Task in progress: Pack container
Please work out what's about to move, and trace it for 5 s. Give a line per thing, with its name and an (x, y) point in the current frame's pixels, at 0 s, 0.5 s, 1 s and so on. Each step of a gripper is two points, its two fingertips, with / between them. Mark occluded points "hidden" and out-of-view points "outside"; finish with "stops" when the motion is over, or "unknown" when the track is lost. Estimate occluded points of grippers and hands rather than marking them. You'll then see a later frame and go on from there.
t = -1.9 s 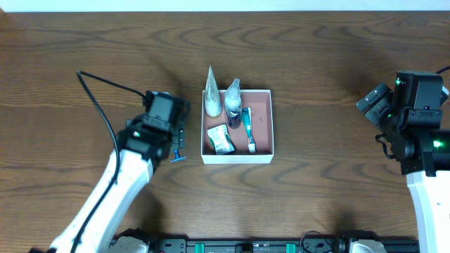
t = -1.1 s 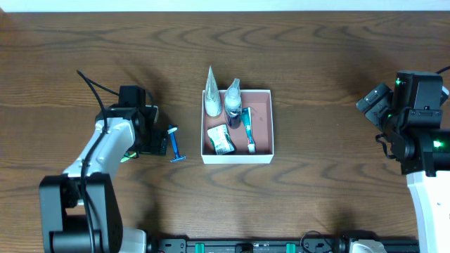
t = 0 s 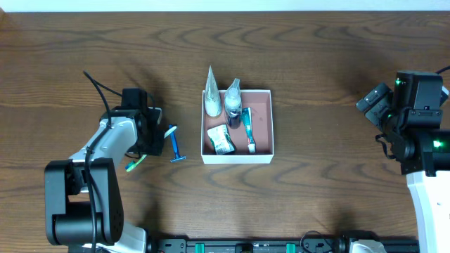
green and white toothbrush: (151, 148) (153, 148) (178, 113) (234, 96) (256, 114) (256, 122) (256, 125) (257, 127) (258, 128) (261, 128) (264, 129)
robot's left gripper: (146, 147)/(157, 148) (152, 147)/(153, 147) (172, 99)/(173, 99) (242, 96)/(243, 96) (258, 107)/(258, 107) (256, 115)/(256, 115) (255, 117)/(256, 117) (254, 120)/(255, 121) (258, 123)/(259, 123) stops

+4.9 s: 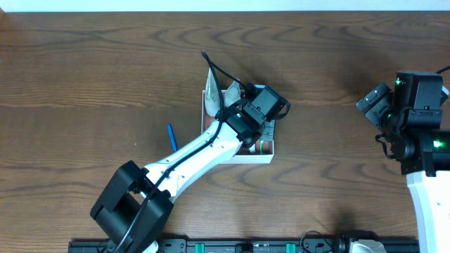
blue disposable razor: (174, 144) (174, 144) (174, 144) (174, 144) (175, 144) (175, 141) (175, 135) hidden (218, 119) (264, 124) hidden
robot's left gripper: (256, 123)/(261, 124) (226, 120)/(235, 121) (152, 128)/(168, 126) (160, 153)/(173, 149) (164, 150)/(177, 146) (168, 149)/(176, 147) (172, 147)/(173, 147) (170, 127)/(171, 127) (220, 122)/(221, 123) (261, 129)/(262, 129) (254, 121)/(255, 121)

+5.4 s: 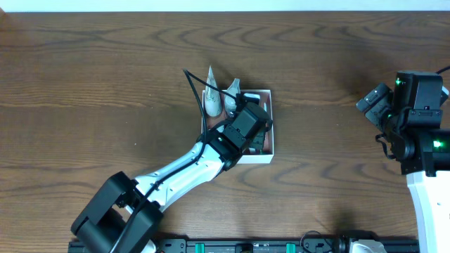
robot's left gripper: (253, 124)/(254, 124) (258, 124)/(259, 124) (255, 124)/(262, 125) (248, 126)/(259, 128) (190, 144)/(228, 157) (160, 175)/(198, 188) (144, 158)/(179, 155) (115, 151)/(145, 139) (109, 153)/(140, 140) stops

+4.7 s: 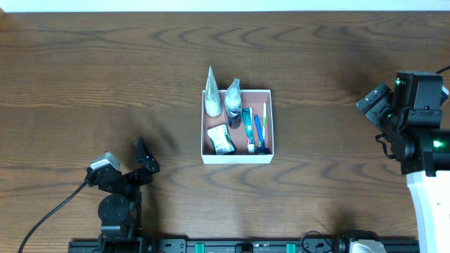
robot's right gripper: (373, 96)/(404, 125) (375, 98)/(407, 128) (390, 115)/(423, 142) (341, 128)/(380, 128) (332, 136)/(369, 135) (328, 141)/(364, 141) stops

